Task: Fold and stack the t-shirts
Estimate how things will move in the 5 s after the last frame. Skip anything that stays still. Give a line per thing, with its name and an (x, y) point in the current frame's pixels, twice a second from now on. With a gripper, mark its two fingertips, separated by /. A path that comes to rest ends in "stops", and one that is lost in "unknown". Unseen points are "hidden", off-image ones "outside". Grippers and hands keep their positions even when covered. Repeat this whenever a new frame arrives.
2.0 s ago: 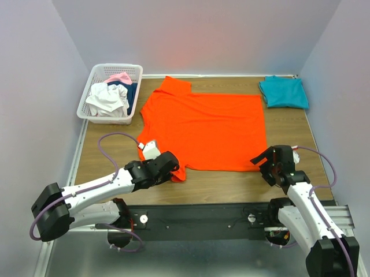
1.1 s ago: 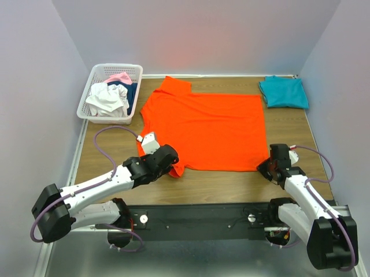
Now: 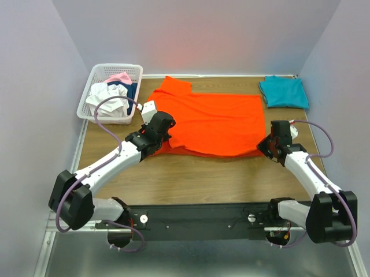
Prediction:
orange t-shirt: (203, 121) (203, 119) (203, 117) (203, 116) (203, 116) (202, 118) (201, 123) (202, 133) stops
robot's left gripper: (163, 132)/(163, 132) (161, 121)/(161, 121) (159, 115)/(159, 115) (161, 109)/(164, 109) (151, 108)/(169, 108) (154, 132)/(170, 129) (150, 145)/(166, 140) (149, 150)/(165, 144) (164, 146)/(180, 142) (170, 135)/(186, 132) (174, 118)/(190, 114)
robot's right gripper: (259, 147)/(259, 147) (258, 138)/(258, 138) (256, 132)/(256, 132) (254, 131)/(254, 131) (248, 117)/(263, 127) (239, 132)/(254, 140) (242, 140)/(257, 148) (245, 146)/(260, 155) (244, 144)/(260, 153) (244, 144)/(260, 152) (245, 142)/(261, 150)

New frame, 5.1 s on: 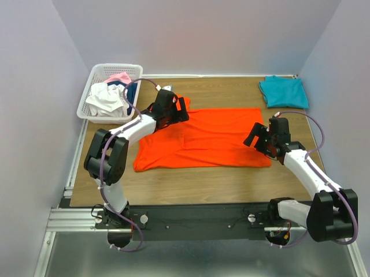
robot's left gripper: (172, 120)/(188, 116) (167, 140)/(183, 137) (163, 152)/(179, 148) (159, 152)/(176, 148) (159, 152)/(175, 148) (159, 152)/(175, 148) (158, 152)/(175, 148) (159, 140)/(176, 136) (153, 91)/(170, 86) (153, 92)/(165, 90) (158, 96)/(164, 95)
robot's right gripper: (245, 142)/(261, 150) (235, 145)/(252, 151) (240, 147)/(256, 155) (250, 147)/(261, 153) (259, 150)/(261, 151) (262, 148)/(262, 148) (261, 143)/(261, 143) (252, 127)/(269, 136) (251, 112)/(268, 122) (250, 113)/(267, 122) (248, 115)/(265, 123)

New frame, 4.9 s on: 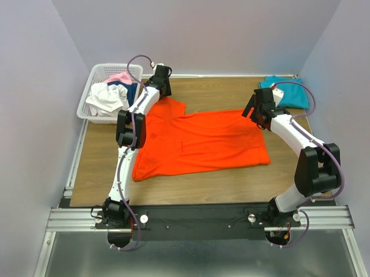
orange t-shirt: (199, 139) (199, 140) (199, 140) (199, 140) (199, 140) (199, 142) (200, 145) (201, 148) (202, 150) stops
robot's left gripper: (157, 95)/(165, 93) (162, 96)/(162, 96) (163, 95)/(163, 95) (164, 99)/(164, 99) (163, 99)/(163, 99) (160, 106)/(160, 106) (158, 119)/(158, 119) (154, 130)/(154, 130) (154, 146)/(154, 146) (152, 162)/(158, 160) (148, 154)/(165, 147)
robot's right gripper: (248, 114)/(265, 123) (247, 112)/(263, 120) (245, 102)/(260, 108) (250, 107)/(256, 109) (254, 109)/(254, 109) (256, 111)/(256, 111) (258, 113)/(258, 113) (260, 113)/(260, 113) (259, 116)/(259, 116) (260, 123)/(261, 124) (247, 115)/(264, 121)

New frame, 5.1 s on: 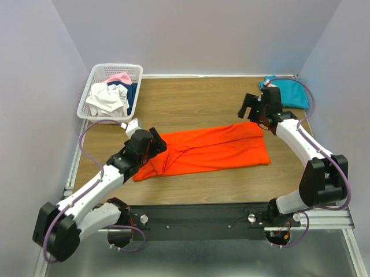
orange t-shirt: (202, 151) (201, 151) (201, 151) (201, 151) (201, 149) (202, 142) (190, 147) (189, 147) (189, 147) (189, 147) (195, 139)
robot's left gripper: (148, 150)/(164, 143) (147, 144)/(162, 136) (147, 143)/(162, 135) (146, 143)/(161, 136) (157, 151)/(173, 145) (164, 131)/(180, 125) (183, 103)/(198, 100) (187, 101)/(202, 98) (164, 83)/(182, 80) (146, 141)/(163, 135) (146, 147)/(162, 140)
robot's right gripper: (238, 114)/(255, 119) (172, 153)/(178, 144) (167, 165)/(170, 155) (178, 172)/(186, 159) (224, 127)/(240, 131) (228, 135)/(244, 141) (193, 194)/(208, 188) (192, 170)/(208, 165) (191, 133)/(209, 133) (180, 124)/(197, 120) (189, 118)/(205, 115)

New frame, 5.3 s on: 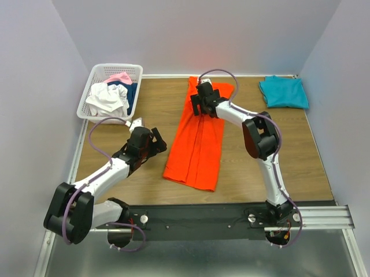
orange t-shirt: (199, 134) (195, 130) (193, 129) (194, 133) stops
robot's left gripper: (150, 150)/(166, 144) (157, 162)/(171, 157) (165, 167)/(171, 165) (172, 176)/(173, 176) (164, 177)/(178, 171) (162, 177)/(176, 171) (163, 175)/(178, 170) (165, 175)/(179, 169) (171, 178)/(175, 177) stops
robot's right gripper: (198, 112)/(214, 108) (191, 108)/(206, 103) (188, 110)/(202, 104) (192, 127)/(208, 121) (187, 182)/(202, 173) (197, 185)/(204, 182) (202, 185)/(204, 184) (204, 182)/(204, 182) (198, 180)/(198, 180) (191, 186)/(194, 185) (190, 183)/(207, 176)

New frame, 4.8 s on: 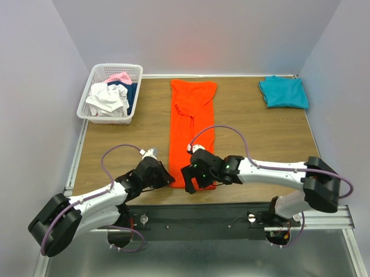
orange t-shirt: (193, 134) (193, 134) (193, 135) (193, 136) (193, 128) (193, 119) (192, 116) stops
robot's left gripper: (173, 180)/(174, 179) (172, 180)/(176, 179) (173, 182)/(175, 181) (175, 182)/(175, 182) (182, 163)/(182, 163) (178, 131)/(178, 131) (178, 119)/(178, 119) (177, 121)/(177, 121) (164, 122)/(179, 117) (150, 140)/(165, 133) (149, 147)/(164, 140)
robot's right gripper: (186, 189)/(202, 181) (209, 180)/(225, 179) (214, 187)/(219, 187) (213, 189)/(213, 189) (208, 163)/(208, 163) (212, 131)/(212, 131) (211, 119)/(211, 119) (211, 119)/(211, 119) (203, 115)/(220, 116) (186, 138)/(201, 133) (179, 131)/(193, 126)

